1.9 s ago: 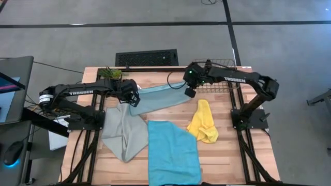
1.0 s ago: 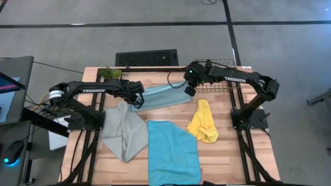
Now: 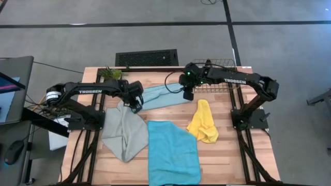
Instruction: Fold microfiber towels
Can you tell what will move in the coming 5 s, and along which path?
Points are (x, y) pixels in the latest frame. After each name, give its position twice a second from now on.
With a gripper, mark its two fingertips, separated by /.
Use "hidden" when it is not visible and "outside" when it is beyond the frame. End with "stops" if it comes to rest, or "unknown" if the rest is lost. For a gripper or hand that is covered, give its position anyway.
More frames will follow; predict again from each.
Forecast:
robot's left gripper: (136, 102)/(137, 105) (137, 110)/(138, 114) (139, 109)/(140, 112) (137, 107)/(139, 111) (137, 106)/(139, 109) (137, 103)/(138, 106) (136, 103)/(138, 106) (136, 103)/(137, 107) (134, 103)/(135, 105) (135, 105)/(135, 105) (135, 93)/(135, 93)

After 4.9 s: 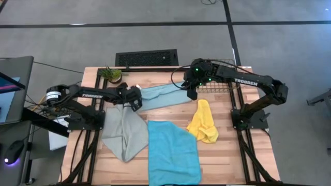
robot's left gripper: (135, 95)/(135, 95) (132, 89)/(132, 89) (132, 89)/(132, 89) (132, 89)/(132, 89) (132, 90)/(132, 90) (130, 90)/(130, 90) (132, 89)/(132, 90) (133, 89)/(136, 92) (139, 97)/(141, 100) (139, 98)/(141, 101) (139, 101)/(141, 104)
robot's right gripper: (181, 89)/(181, 86) (181, 89)/(181, 86) (178, 90)/(178, 87) (174, 94)/(174, 90) (182, 90)/(182, 87) (182, 92)/(181, 89) (179, 95)/(179, 91) (180, 95)/(180, 92) (182, 98)/(182, 94) (183, 105)/(182, 102) (182, 101)/(182, 98)

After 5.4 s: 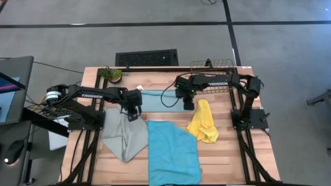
robot's left gripper: (136, 109)/(137, 113) (137, 107)/(138, 112) (137, 108)/(138, 112) (134, 108)/(135, 112) (135, 110)/(135, 111) (135, 107)/(135, 107) (141, 102)/(141, 102) (144, 100)/(144, 100) (141, 106)/(141, 106) (137, 108)/(137, 108) (135, 109)/(136, 109)
robot's right gripper: (184, 102)/(184, 98) (185, 102)/(185, 99) (185, 102)/(185, 99) (185, 102)/(184, 98) (184, 102)/(184, 98) (185, 102)/(184, 98) (185, 92)/(186, 89) stops

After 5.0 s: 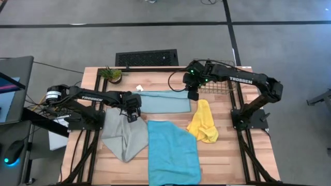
robot's left gripper: (135, 109)/(136, 109) (135, 107)/(136, 111) (133, 108)/(134, 111) (133, 109)/(133, 110) (137, 106)/(137, 106) (134, 108)/(134, 108) (135, 106)/(136, 110) (140, 102)/(141, 106) (138, 101)/(140, 104) (139, 99)/(140, 103) (146, 100)/(147, 103)

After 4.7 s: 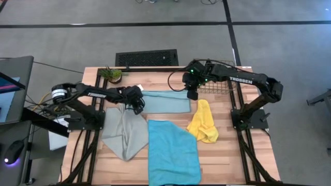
light blue microfiber towel: (160, 102) (168, 101) (168, 101) (168, 101) (168, 100) (168, 101) (167, 101) (167, 101) (170, 101) (173, 102) (176, 102)
robot's left gripper: (139, 101)/(141, 104) (148, 98)/(149, 101) (140, 99)/(141, 103) (139, 107)/(139, 111) (138, 104)/(138, 108) (138, 108)/(138, 109) (136, 107)/(136, 107) (144, 101)/(144, 101) (155, 98)/(155, 98) (162, 95)/(162, 95) (171, 94)/(171, 94)
robot's right gripper: (184, 89)/(185, 86) (185, 89)/(185, 85) (186, 87)/(186, 83) (186, 87)/(186, 83) (186, 87)/(186, 83) (186, 87)/(186, 83) (186, 87)/(186, 83) (186, 87)/(187, 83) (188, 83)/(188, 79) (190, 82)/(191, 78) (192, 84)/(193, 80)

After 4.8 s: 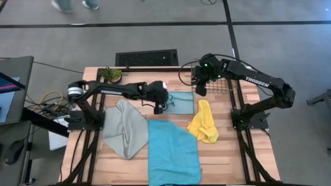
robot's left gripper: (168, 99)/(168, 99) (172, 87)/(172, 87) (175, 91)/(175, 91) (177, 87)/(177, 87) (183, 92)/(183, 92) (184, 94)/(184, 94) (188, 101)/(188, 101) (189, 103)/(189, 104) (189, 100)/(191, 104) (189, 98)/(191, 103) (175, 102)/(176, 106)

